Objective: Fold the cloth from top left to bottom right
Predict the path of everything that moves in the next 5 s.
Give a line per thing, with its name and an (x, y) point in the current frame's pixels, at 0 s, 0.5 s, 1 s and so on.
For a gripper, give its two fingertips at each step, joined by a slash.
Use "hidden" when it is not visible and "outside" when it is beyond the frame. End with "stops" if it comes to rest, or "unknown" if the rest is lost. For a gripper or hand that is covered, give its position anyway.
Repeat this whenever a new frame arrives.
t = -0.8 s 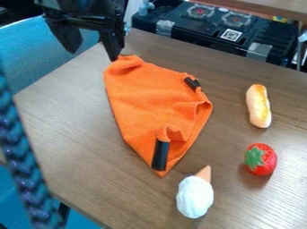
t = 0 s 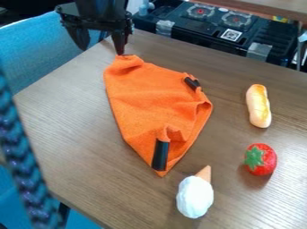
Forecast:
black robot gripper: (84, 50)/(120, 54) (93, 47)/(126, 51) (95, 43)/(127, 42) (97, 50)/(127, 45) (98, 57)/(126, 48) (106, 59)/(133, 51) (111, 60)/(133, 54) (117, 65)/(127, 63) (123, 55)/(128, 53) (123, 51)/(129, 48) (125, 81)/(131, 80)

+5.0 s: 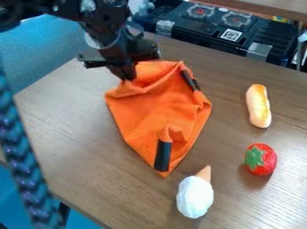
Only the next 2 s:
orange cloth: (159, 112) (158, 119) (156, 126) (158, 131) (159, 136)
toy ice cream cone: (196, 194) (196, 194) (196, 194) (201, 195) (206, 196)
black robot gripper: (125, 81)/(131, 80) (129, 104)/(134, 102) (132, 127)/(138, 124) (145, 133)/(150, 130) (157, 139)/(163, 136)

